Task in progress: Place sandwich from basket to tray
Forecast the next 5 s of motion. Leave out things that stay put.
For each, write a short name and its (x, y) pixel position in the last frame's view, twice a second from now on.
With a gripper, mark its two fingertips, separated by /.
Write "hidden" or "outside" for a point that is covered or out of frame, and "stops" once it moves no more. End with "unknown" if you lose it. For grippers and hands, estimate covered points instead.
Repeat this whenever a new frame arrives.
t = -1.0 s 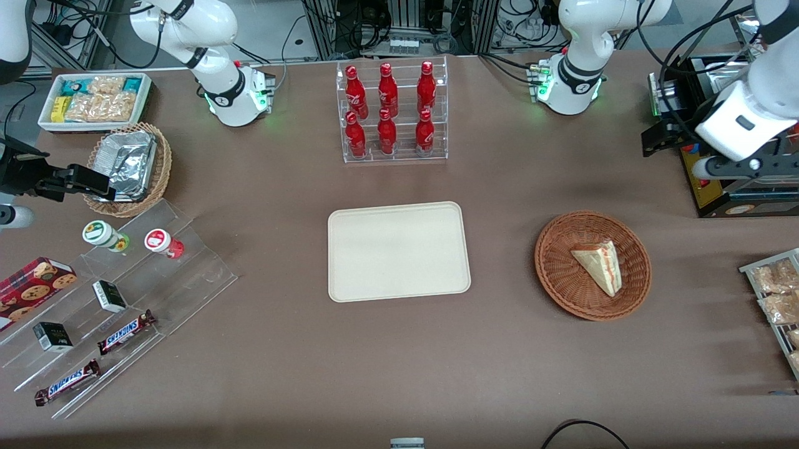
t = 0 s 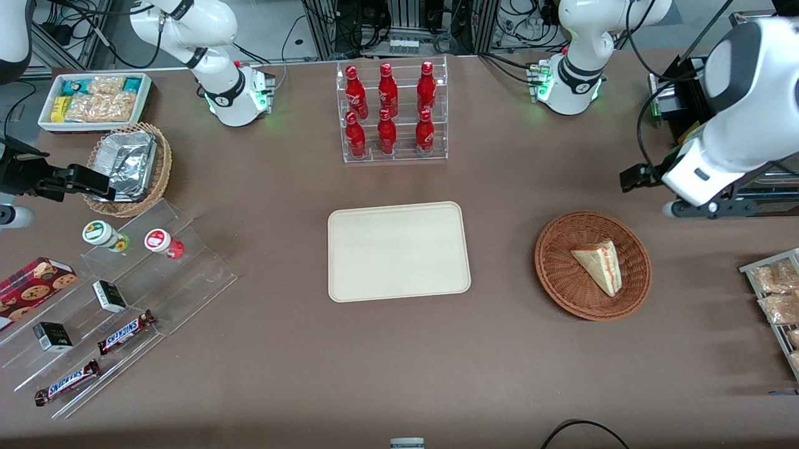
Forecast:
triangular sandwich: (601, 266) (601, 266) (601, 266) (601, 266) (601, 267) (601, 268) (602, 262) (555, 254) (495, 251) (448, 248) (423, 247)
gripper: (625, 189)/(670, 188) (602, 226)/(641, 224) (599, 249)/(632, 238) (597, 261)/(624, 242) (591, 263)/(617, 243) (594, 260)/(608, 249) (602, 248)/(607, 245) (557, 238)/(562, 236) (493, 227)/(499, 226) (440, 225)/(445, 225) (410, 228)/(415, 228)

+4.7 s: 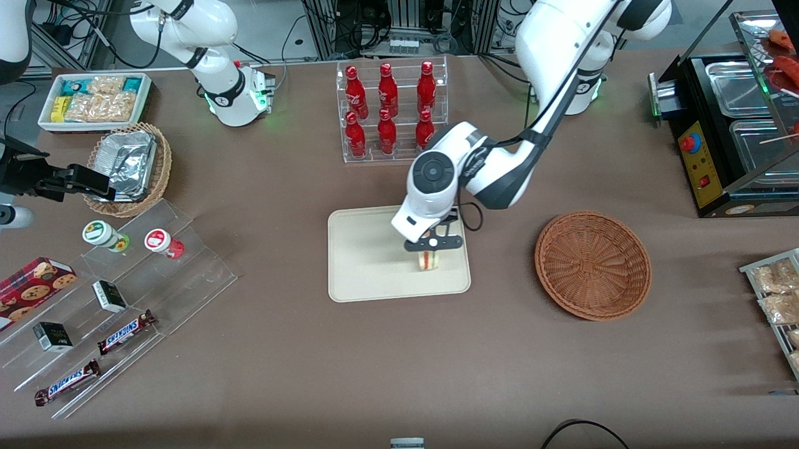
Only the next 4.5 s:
triangular sandwich: (428, 247) (419, 247) (409, 248) (400, 248) stops
gripper: (425, 227)/(431, 226) (403, 231)/(409, 230) (399, 233)/(404, 232) (391, 235)/(409, 232) (380, 233)/(415, 228) (422, 237)/(461, 232) (499, 241)/(540, 240) (571, 224)/(615, 226) (615, 184)/(662, 184) (646, 157)/(695, 155)

